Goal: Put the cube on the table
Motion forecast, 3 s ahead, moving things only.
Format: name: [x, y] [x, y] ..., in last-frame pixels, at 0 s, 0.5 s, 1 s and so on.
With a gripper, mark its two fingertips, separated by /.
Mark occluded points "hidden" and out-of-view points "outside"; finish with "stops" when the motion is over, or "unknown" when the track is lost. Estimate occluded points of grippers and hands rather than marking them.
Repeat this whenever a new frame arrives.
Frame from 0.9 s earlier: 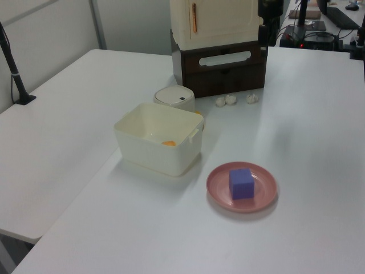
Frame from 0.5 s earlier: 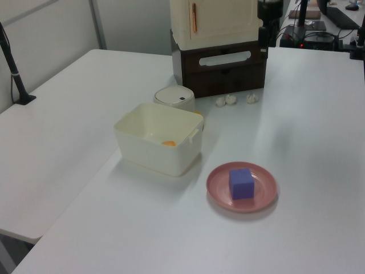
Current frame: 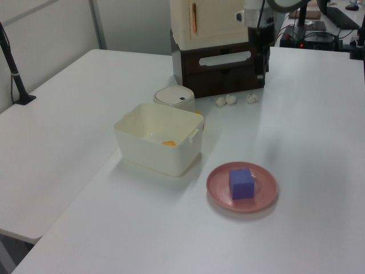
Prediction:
purple cube: [242, 184] [242, 184] [240, 183] [239, 184] [234, 175] [239, 122] [247, 123]
gripper: [265, 72]/[262, 84] [251, 116]/[254, 132] [244, 159]/[250, 178] [238, 175]/[242, 197] [235, 173]/[236, 186] [243, 119]/[240, 130] [253, 102]/[246, 116]

